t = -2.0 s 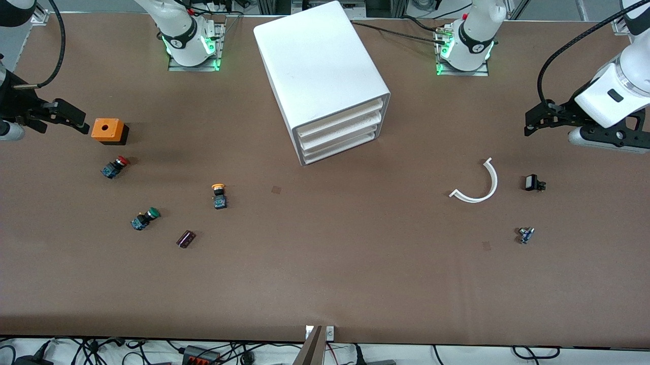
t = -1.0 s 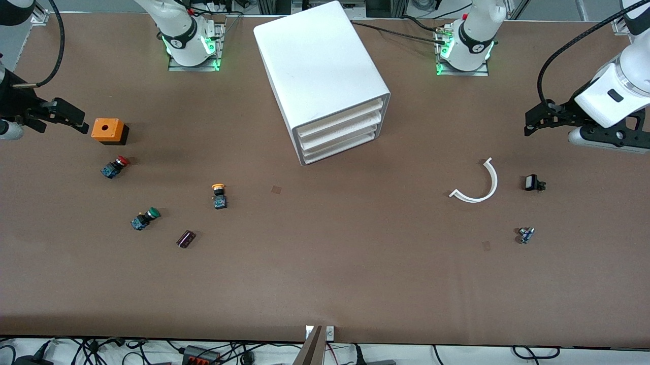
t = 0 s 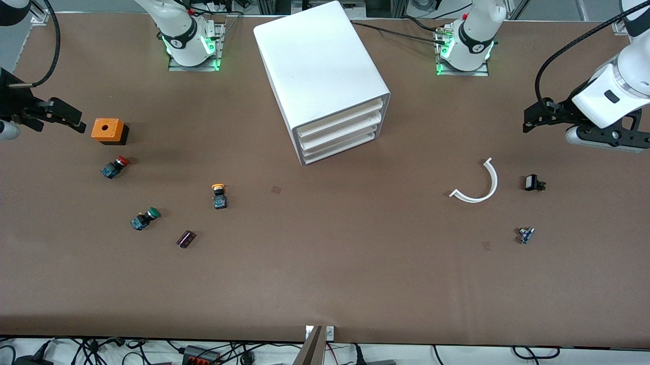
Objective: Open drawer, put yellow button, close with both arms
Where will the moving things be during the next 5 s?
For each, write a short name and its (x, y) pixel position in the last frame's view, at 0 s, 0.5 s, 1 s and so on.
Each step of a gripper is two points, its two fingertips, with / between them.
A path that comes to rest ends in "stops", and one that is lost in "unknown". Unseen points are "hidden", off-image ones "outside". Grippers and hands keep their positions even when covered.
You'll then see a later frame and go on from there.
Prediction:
white plastic drawer: (341, 115) (341, 115) (341, 115) (341, 115) (341, 115) (341, 115) (341, 115) (341, 115) (343, 121) (352, 139) (352, 140)
robot's left gripper: (525, 129)/(565, 135) (525, 129)/(564, 135) (518, 123)/(557, 130) (449, 116)/(479, 129) (400, 124)/(414, 141) (372, 125)/(378, 142) (356, 111)/(359, 122) (355, 113)/(355, 115) (361, 124)/(361, 127) (377, 159)/(377, 162) (382, 162)/(384, 172)
robot's right gripper: (43, 128)/(82, 130) (40, 127)/(79, 129) (46, 126)/(84, 128) (83, 144)/(120, 142) (121, 166)/(154, 163) (160, 181)/(190, 176) (183, 196)/(211, 191) (199, 201)/(226, 196) (202, 202)/(228, 198) (205, 200)/(230, 197) (211, 200)/(227, 197)

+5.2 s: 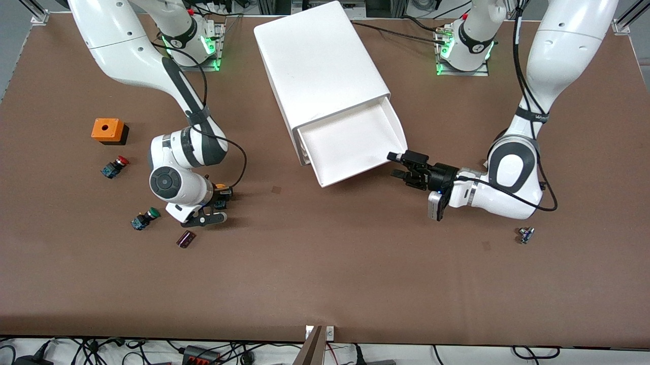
yellow push button: (219, 196) (210, 202) (206, 194) (253, 169) (299, 147) (324, 142) (345, 139) stops
robot's left gripper: (387, 157)/(390, 171) (405, 149)/(420, 163) (448, 173)/(477, 182) (469, 181)/(502, 186) (480, 188)/(514, 189) (484, 192)/(519, 190) (482, 192)/(516, 190) (480, 192)/(514, 190) (473, 191)/(507, 190) (468, 191)/(501, 189) (434, 197)/(466, 190)
robot's right gripper: (213, 200)/(225, 198) (204, 207)/(217, 205) (198, 197)/(213, 197) (248, 169)/(261, 174) (294, 145)/(304, 155) (330, 134)/(336, 147) (343, 135)/(348, 148) (347, 134)/(352, 146) (342, 130)/(351, 157) (332, 133)/(339, 164) (272, 152)/(287, 183)

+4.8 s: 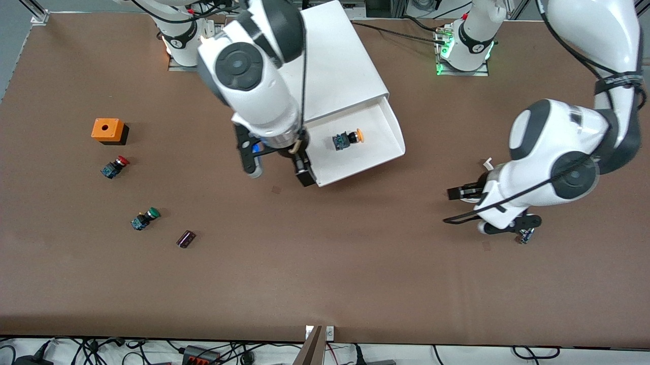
yellow push button: (348, 139) (348, 139) (348, 139) (343, 134) (335, 119) hidden hidden hidden hidden hidden hidden
white plastic drawer: (350, 141) (350, 141) (350, 141) (347, 136) (342, 125) (340, 118) stops
robot's left gripper: (453, 194)/(485, 188) (406, 195)/(437, 187) (372, 191)/(401, 180) (348, 174)/(377, 166) (338, 151)/(367, 144) (331, 137)/(360, 131) (330, 131)/(358, 125) (363, 157)/(394, 155) (432, 170)/(468, 176) (495, 156)/(535, 164) (537, 142)/(579, 148)
robot's right gripper: (303, 147)/(313, 179) (222, 168)/(244, 195) (146, 187)/(173, 208) (95, 197)/(126, 210) (44, 191)/(80, 197) (18, 178)/(59, 183) (8, 153)/(51, 158) (19, 154)/(61, 157) (25, 144)/(67, 146) (32, 136)/(74, 139) (32, 136)/(74, 138)

